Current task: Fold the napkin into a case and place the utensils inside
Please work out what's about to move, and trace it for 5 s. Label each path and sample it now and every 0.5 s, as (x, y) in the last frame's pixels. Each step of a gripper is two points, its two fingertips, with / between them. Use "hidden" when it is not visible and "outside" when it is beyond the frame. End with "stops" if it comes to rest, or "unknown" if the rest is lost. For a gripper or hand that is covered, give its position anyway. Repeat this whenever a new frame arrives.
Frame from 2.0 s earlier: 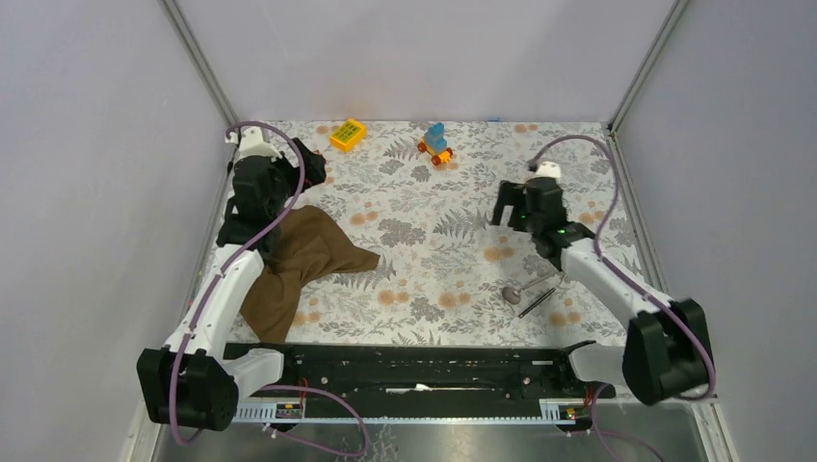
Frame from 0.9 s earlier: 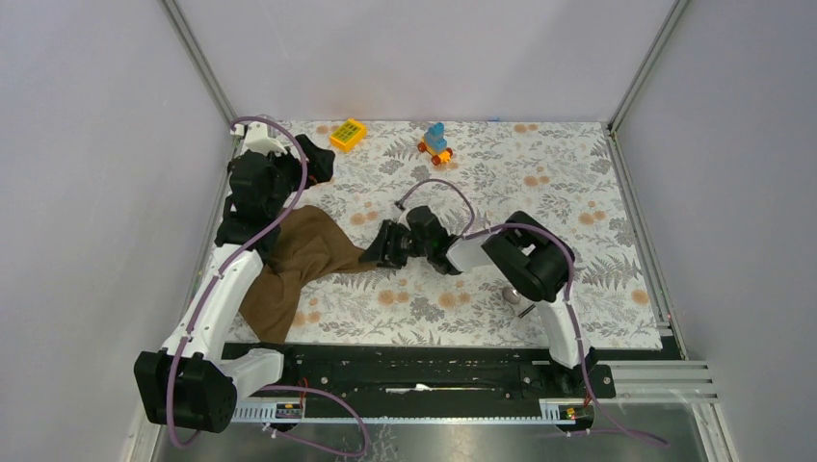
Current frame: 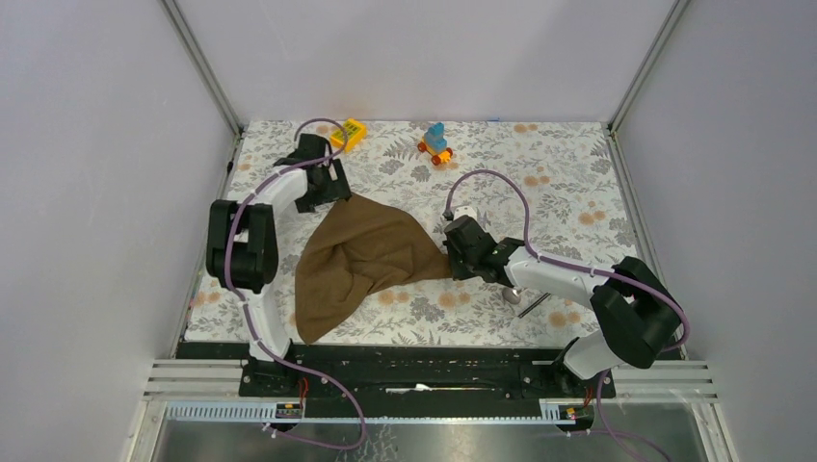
brown cloth napkin: (361, 258) (361, 258) (361, 258) (365, 252) (378, 233) (377, 175) (387, 215) (377, 254) (379, 271) (380, 269) (384, 260)
robot's left gripper: (315, 209)/(346, 199) (328, 202)/(358, 195) (336, 197)/(358, 192) (340, 196)/(352, 194) (342, 180)/(342, 180) (272, 89)/(272, 89) (218, 113)/(218, 113) (299, 140)/(299, 140) (277, 181)/(306, 160) (313, 219)/(335, 197) (318, 214)/(336, 190)
robot's right gripper: (455, 269)/(455, 269) (450, 271)/(450, 271) (452, 272)/(452, 272) (452, 272)/(452, 272) (468, 236)/(468, 236) (482, 171)/(482, 171) (509, 178)/(509, 178) (479, 175)/(492, 171) (466, 198)/(497, 199) (438, 208)/(454, 214) (447, 194)/(458, 201)

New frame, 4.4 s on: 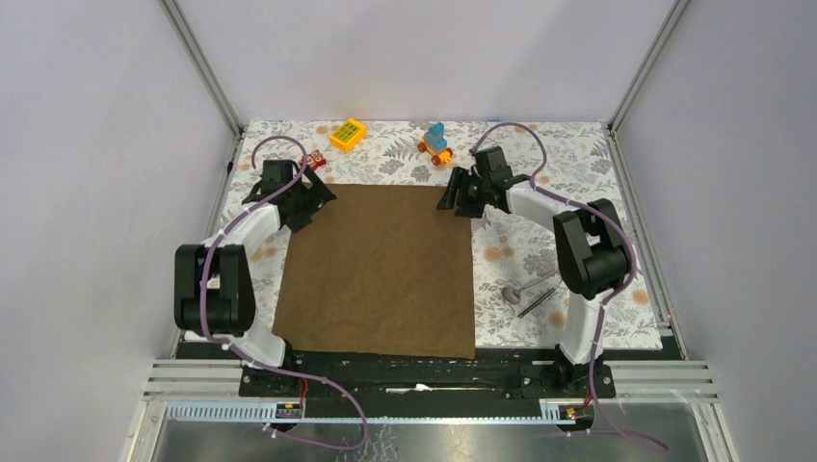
brown cloth napkin: (379, 271) (383, 262) (388, 253) (389, 249) stops
robot's left gripper: (310, 218)/(333, 196) (317, 213)/(336, 189) (325, 199)/(341, 175) (320, 189)/(341, 166) (316, 227)/(341, 210) (319, 241)/(344, 226) (318, 242)/(344, 230) (317, 249)/(344, 236) (293, 304)/(306, 283) (289, 324)/(298, 303) (290, 325)/(297, 305)
robot's right gripper: (438, 207)/(455, 213) (445, 196)/(457, 203) (457, 175)/(468, 183) (459, 181)/(485, 192) (476, 289)/(503, 300) (478, 326)/(497, 337) (471, 325)/(489, 336) (474, 327)/(474, 327) (475, 310)/(475, 310) (474, 308)/(474, 308) (476, 303)/(476, 303)

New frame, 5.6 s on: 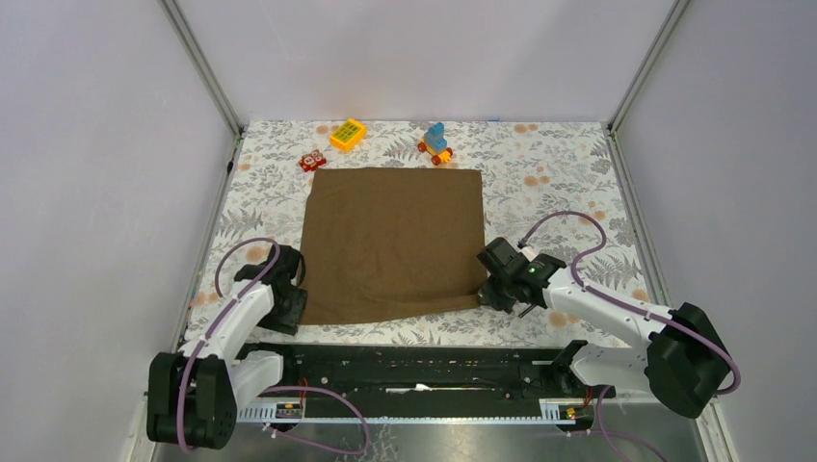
brown cloth napkin: (391, 244) (391, 242) (388, 236) (364, 244) (371, 254) (390, 246) (400, 234) stops
robot's left gripper: (293, 330)/(299, 310) (298, 320)/(299, 316) (282, 249)/(282, 249) (198, 196)/(198, 196) (249, 141)/(249, 141) (292, 174)/(292, 174) (312, 223)/(312, 223) (318, 266)/(318, 266) (315, 275)/(315, 275) (317, 283)/(317, 283) (317, 288)/(317, 288)
robot's right gripper: (482, 301)/(482, 301) (483, 302)/(483, 302) (479, 268)/(479, 268) (502, 228)/(502, 228) (478, 164)/(478, 164) (471, 160)/(471, 160) (477, 213)/(477, 213) (486, 245)/(486, 245) (487, 250)/(487, 250) (487, 256)/(487, 256) (488, 259)/(488, 259)

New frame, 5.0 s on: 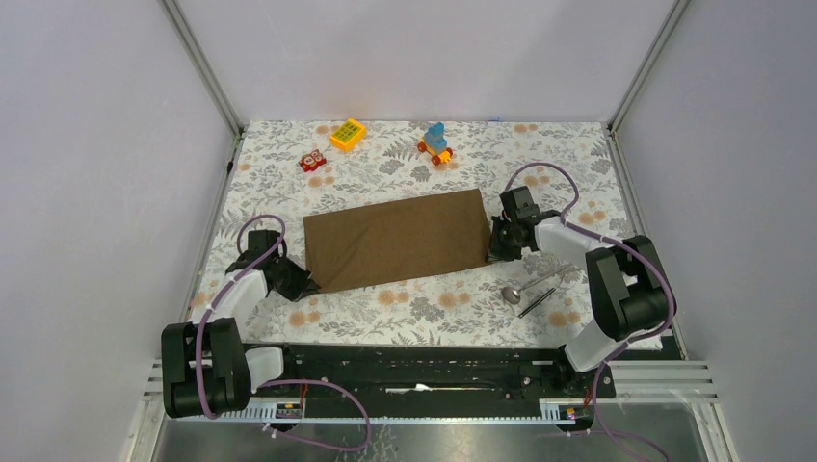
robot's left gripper: (317, 288)/(317, 288) (317, 289)/(317, 289) (295, 283)/(314, 258) (312, 277)/(332, 259) (302, 218)/(315, 211) (291, 225)/(310, 216) (302, 225)/(312, 219) (305, 220)/(306, 219) (307, 220)/(307, 220) (303, 217)/(303, 217) (282, 225)/(302, 213)
robot's right gripper: (488, 259)/(488, 259) (488, 260)/(488, 260) (481, 250)/(509, 253) (465, 245)/(484, 249) (463, 252)/(480, 256) stops

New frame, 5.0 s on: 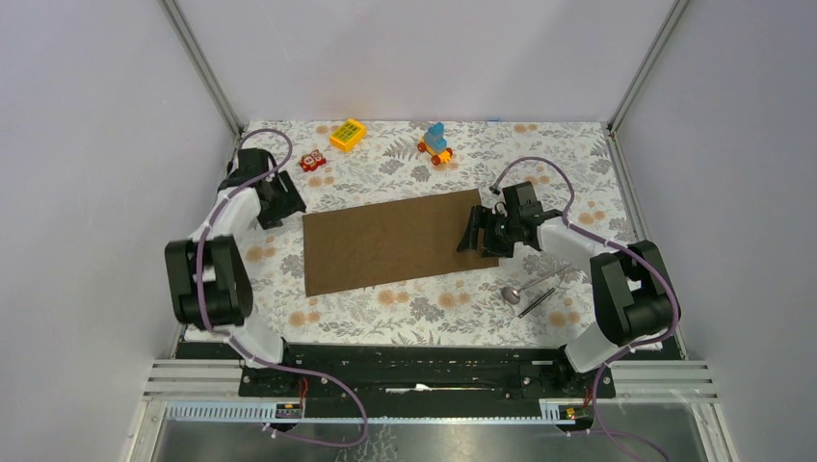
brown cloth napkin: (398, 241) (398, 241) (401, 241) (401, 241) (401, 241) (401, 241) (401, 241) (401, 241) (401, 241) (403, 241) (429, 241)
robot's left gripper: (284, 223)/(305, 211) (367, 253)/(391, 246) (334, 272)/(359, 256) (331, 215)/(351, 194) (318, 219)/(337, 197) (321, 197)/(348, 184) (320, 211)/(350, 202) (324, 208)/(353, 200) (324, 207)/(353, 199) (326, 208)/(354, 199) (330, 209)/(358, 201)
robot's right gripper: (459, 249)/(482, 254) (470, 237)/(491, 246) (470, 246)/(493, 254) (439, 181)/(458, 194) (461, 177)/(476, 192) (477, 193)/(505, 202) (473, 227)/(499, 227) (472, 235)/(492, 233) (482, 236)/(487, 235) (488, 234)/(488, 234) (534, 232)/(534, 232)

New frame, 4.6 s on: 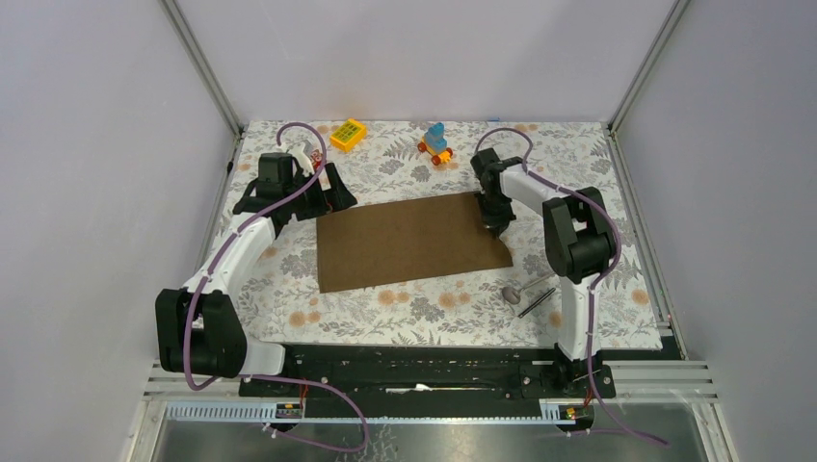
brown cloth napkin: (410, 241) (436, 240) (430, 243) (411, 247) (404, 250) (402, 249) (402, 248) stops
robot's right gripper: (498, 235)/(498, 235) (537, 228)/(537, 228) (471, 231)/(471, 231) (390, 252)/(390, 252) (372, 250)/(372, 250) (372, 249)/(372, 249) (372, 244)/(372, 244) (368, 242)/(368, 242) (367, 247)/(367, 247) (364, 247)/(364, 247) (349, 251)/(365, 249)

